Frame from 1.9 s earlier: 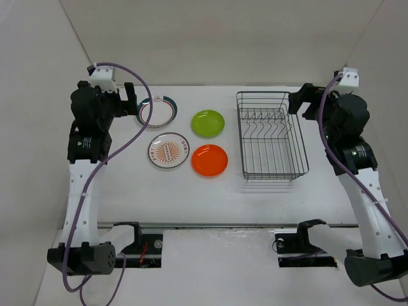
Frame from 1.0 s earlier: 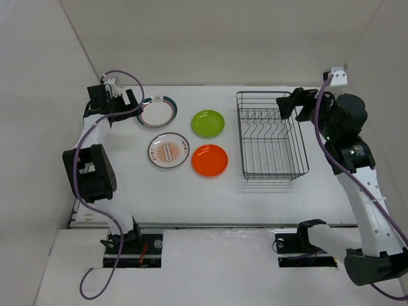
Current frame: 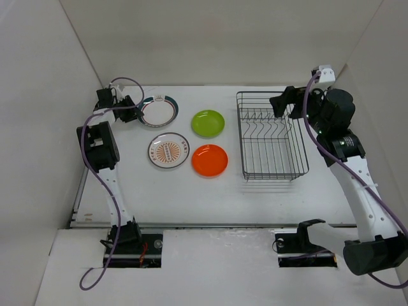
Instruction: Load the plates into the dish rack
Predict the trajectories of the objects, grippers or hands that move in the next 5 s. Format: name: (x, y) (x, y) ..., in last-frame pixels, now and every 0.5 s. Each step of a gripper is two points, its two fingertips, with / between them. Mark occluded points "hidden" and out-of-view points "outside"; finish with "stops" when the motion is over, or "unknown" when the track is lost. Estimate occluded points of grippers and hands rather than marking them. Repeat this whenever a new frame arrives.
white plate with teal rim: (157, 111) (161, 111) (158, 97) (161, 97) (163, 104) (167, 105) (202, 96) (246, 98) (262, 104) (259, 107) (257, 111)
robot's left gripper: (140, 116)/(144, 114) (142, 115)/(143, 114) (135, 95)/(136, 94) (141, 92)/(141, 91) (142, 94)/(142, 94) (145, 97)/(145, 96) (137, 94)/(141, 92) (127, 95)/(143, 92) (114, 100)/(135, 98) (115, 100)/(136, 99) (116, 102)/(137, 101)
robot's right gripper: (271, 98)/(293, 95) (265, 99)/(287, 96) (242, 103)/(260, 100) (207, 96)/(220, 88) (185, 104)/(194, 98) (180, 101)/(181, 101) (207, 101)/(208, 101) (275, 91)/(276, 92) (280, 98)/(281, 98) (274, 101)/(275, 101) (270, 104)/(271, 104)

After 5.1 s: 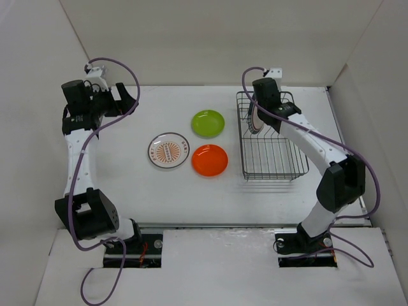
white plate with orange sunburst: (168, 150) (168, 150) (168, 150) (168, 150) (168, 150) (169, 151) (168, 149) (161, 137) (167, 130) (177, 129) (210, 103)
robot's left gripper: (116, 102)/(137, 102) (120, 119)/(140, 118) (126, 140)/(143, 140) (135, 151)/(148, 149) (145, 146)/(155, 145) (150, 146)/(155, 145) (154, 148)/(154, 147) (142, 123)/(143, 123) (150, 117)/(150, 117) (154, 118)/(154, 119) (149, 115)/(158, 125)
robot's right gripper: (270, 105)/(271, 105) (256, 108)/(275, 109) (254, 98)/(278, 100) (234, 99)/(258, 93) (234, 100)/(258, 94) (235, 100)/(259, 95) (235, 101)/(259, 96) (225, 113)/(245, 105) (195, 133)/(207, 119) (185, 131)/(189, 123) (208, 112)/(208, 112)

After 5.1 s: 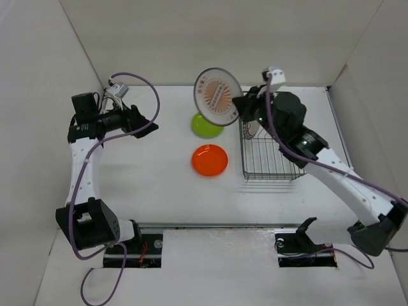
white plate with orange sunburst: (218, 97) (286, 86) (285, 95) (276, 103) (271, 108) (267, 111) (264, 115) (262, 119) stops
robot's left gripper: (145, 117)/(158, 125) (135, 111)/(152, 116) (136, 113)/(153, 117) (136, 114)/(153, 118) (136, 114)/(153, 118) (136, 114)/(153, 119) (136, 115)/(153, 119) (138, 118)/(154, 122) (158, 123)/(170, 128) (167, 132)/(175, 132) (178, 128)/(187, 127)
robot's right gripper: (234, 98)/(235, 98) (309, 87)/(309, 87) (294, 100)/(294, 100) (284, 105)/(285, 106) (282, 107)/(283, 107) (277, 111)/(277, 111) (275, 110)/(278, 111) (272, 106)/(286, 108) (275, 93)/(296, 95) (278, 106)/(300, 100) (269, 109)/(289, 104)

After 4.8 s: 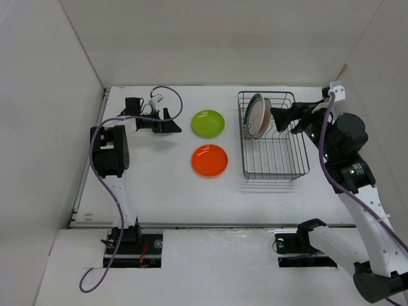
green plate: (208, 124) (208, 124) (208, 124) (208, 124) (208, 124) (204, 125) (195, 107) (196, 109) (200, 110) (222, 97) (302, 82)
robot's left gripper: (173, 130)/(182, 130) (181, 122)/(188, 120) (189, 121)/(196, 118) (192, 121)/(197, 119) (195, 122)/(196, 121) (193, 124)/(193, 123) (181, 98)/(181, 98) (181, 102)/(182, 102) (185, 102)/(185, 102) (180, 105)/(188, 105) (167, 98)/(182, 100)
robot's right gripper: (272, 107)/(292, 102) (269, 109)/(288, 105) (264, 109)/(283, 106) (260, 110)/(277, 107) (255, 111)/(273, 108) (249, 112)/(266, 109) (229, 115)/(244, 110) (219, 110)/(233, 105) (210, 112)/(214, 111) (226, 104)/(227, 104) (315, 86)/(316, 87)

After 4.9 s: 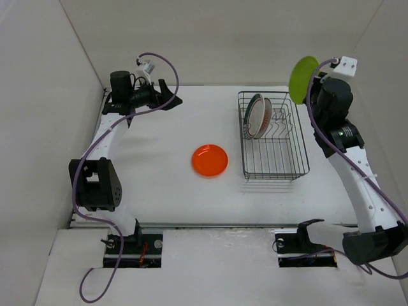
green plate: (303, 80) (294, 98) (289, 105) (285, 111) (281, 117) (278, 121) stops
orange plate: (209, 160) (209, 160) (209, 160) (209, 160) (209, 160) (209, 160) (209, 160) (209, 160) (212, 162) (211, 152) (215, 135)
robot's left gripper: (168, 98)/(182, 100) (165, 99)/(180, 102) (165, 101)/(180, 104) (165, 101)/(180, 104) (165, 101)/(180, 104) (165, 102)/(181, 105) (178, 136)/(190, 137) (195, 152)/(204, 153) (200, 154)/(203, 154) (200, 150)/(201, 151) (202, 113)/(202, 114)
robot's right gripper: (313, 85)/(315, 85) (305, 99)/(306, 100) (295, 109)/(296, 109) (295, 111)/(296, 111) (293, 114)/(295, 114) (285, 112)/(302, 114) (304, 87)/(329, 93) (297, 96)/(321, 100) (302, 97)/(327, 101) (283, 103)/(308, 103) (246, 122)/(263, 113)

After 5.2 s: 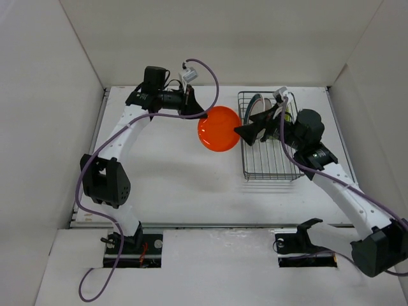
orange plate: (219, 129) (221, 130) (226, 130) (295, 97) (304, 96) (300, 102) (296, 107) (294, 110) (291, 114) (286, 121) (286, 121)
robot's left gripper: (207, 115)/(208, 115) (210, 116)/(210, 116) (208, 113)/(214, 120) (194, 109)/(209, 119) (190, 104)/(206, 114) (190, 106)/(205, 117) (191, 107)/(206, 118) (191, 109)/(206, 119) (191, 108)/(206, 120) (191, 108)/(206, 120) (168, 90)/(190, 98)
robot's right gripper: (234, 128)/(248, 117) (223, 133)/(229, 129) (232, 128)/(233, 127) (300, 94)/(303, 94) (312, 97)/(314, 97) (307, 101)/(310, 101) (302, 107)/(304, 107) (300, 111)/(302, 111) (297, 114)/(299, 114) (294, 107)/(307, 109) (309, 89)/(334, 95)

